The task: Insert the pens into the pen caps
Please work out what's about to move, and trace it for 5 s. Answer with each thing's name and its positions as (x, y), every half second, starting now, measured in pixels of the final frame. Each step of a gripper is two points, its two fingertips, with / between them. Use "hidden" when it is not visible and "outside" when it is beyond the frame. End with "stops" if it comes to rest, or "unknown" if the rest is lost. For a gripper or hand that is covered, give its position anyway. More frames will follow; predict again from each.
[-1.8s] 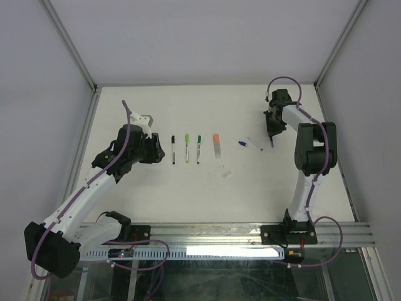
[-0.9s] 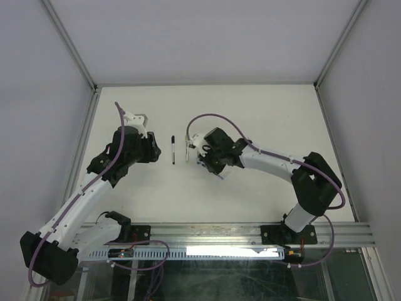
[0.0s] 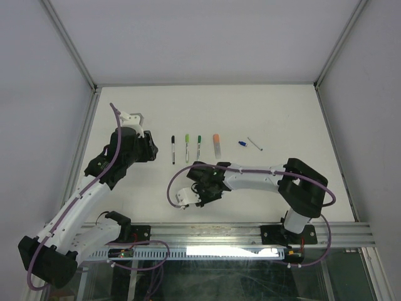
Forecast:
robot's left gripper: (147, 149)/(156, 149) (153, 151)/(162, 151) (179, 167)/(188, 170) (199, 186)/(208, 194) (203, 193)/(209, 200) (209, 198)/(211, 200) (207, 201)/(209, 202) (207, 205)/(209, 206) (209, 207)/(211, 209) stops
robot's right gripper: (210, 199)/(209, 196) (206, 195)/(205, 188) (217, 185)/(223, 185) (240, 187)/(245, 191) (239, 191)/(245, 194) (238, 191)/(243, 194) (226, 194)/(231, 197) (214, 196)/(219, 200) (210, 199)/(213, 202) (211, 201)/(211, 201) (209, 196)/(210, 197)

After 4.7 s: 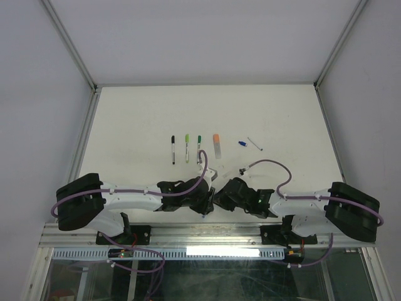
blue pen: (209, 203) (209, 202) (207, 193) (192, 177) (179, 167) (177, 168) (175, 169) stops
robot's left gripper: (208, 206)/(213, 209) (209, 206)/(212, 207) (208, 196)/(209, 197) (191, 172)/(192, 172) (181, 169)/(183, 170) (179, 172)/(180, 173) (177, 172)/(178, 173) stops
robot's right gripper: (210, 199)/(211, 200) (209, 197)/(210, 197) (211, 189)/(215, 191) (228, 170)/(237, 170) (233, 151)/(244, 151) (227, 162)/(237, 169) (226, 165)/(236, 173) (226, 171)/(233, 176) (226, 175)/(230, 176) (222, 182)/(226, 182) (222, 182)/(229, 181)

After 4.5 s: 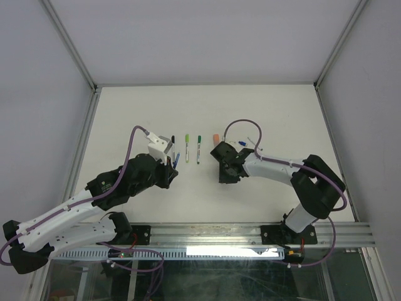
blue pen: (174, 168) (174, 168) (173, 167) (173, 167) (173, 167) (173, 167) (173, 167) (173, 167) (173, 167) (174, 168) (182, 176)
clear pen cap: hidden hidden (227, 174) (227, 174) (226, 175) (223, 179) (221, 185) (221, 189) stops
robot's left gripper: (175, 171)/(177, 172) (175, 171)/(177, 172) (174, 170)/(176, 171) (174, 170)/(176, 171) (174, 170)/(176, 171) (174, 170)/(176, 171) (174, 170)/(176, 171) (174, 170)/(176, 171) (174, 170)/(176, 171) (174, 170)/(176, 171) (183, 175)/(185, 175)
robot's right gripper: (222, 182)/(226, 182) (222, 183)/(229, 182) (218, 166)/(226, 168) (223, 170)/(231, 172) (227, 171)/(231, 173) (223, 175)/(225, 175) (219, 183)/(221, 182) (218, 187)/(221, 186) (218, 189)/(222, 188) (220, 189)/(221, 189) (223, 190)/(225, 190)

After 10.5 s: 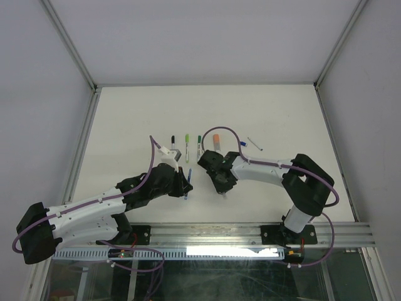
clear pen cap: (224, 195) (232, 193) (252, 188) (255, 187) (255, 187) (255, 187) (255, 187) (256, 187) (258, 187) (253, 185) (233, 183)
robot's right gripper: (223, 192)/(223, 192) (223, 190)/(223, 190) (225, 190)/(225, 190) (237, 176)/(251, 176) (249, 176)/(265, 181) (243, 179)/(255, 179) (246, 175)/(257, 169) (251, 187)/(259, 179) (258, 186)/(261, 184) (249, 183)/(250, 182) (227, 184)/(232, 181)

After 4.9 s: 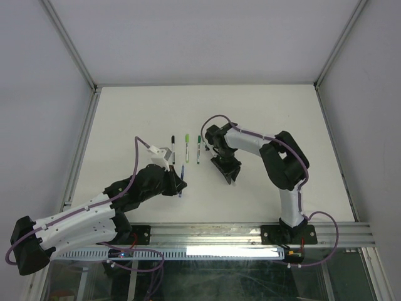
clear pen cap: (234, 183) (231, 184) (231, 184) (231, 184) (232, 184) (232, 185) (233, 186) (229, 184) (226, 181) (227, 183) (228, 188)
robot's right gripper: (230, 183)/(233, 181) (226, 187)/(232, 183) (232, 191)/(236, 188) (233, 192)/(238, 188) (227, 187)/(232, 183) (228, 187)/(232, 184) (234, 186)/(235, 185) (231, 184)/(233, 183) (225, 180)/(226, 179) (227, 182)/(228, 182) (228, 186)/(229, 185)

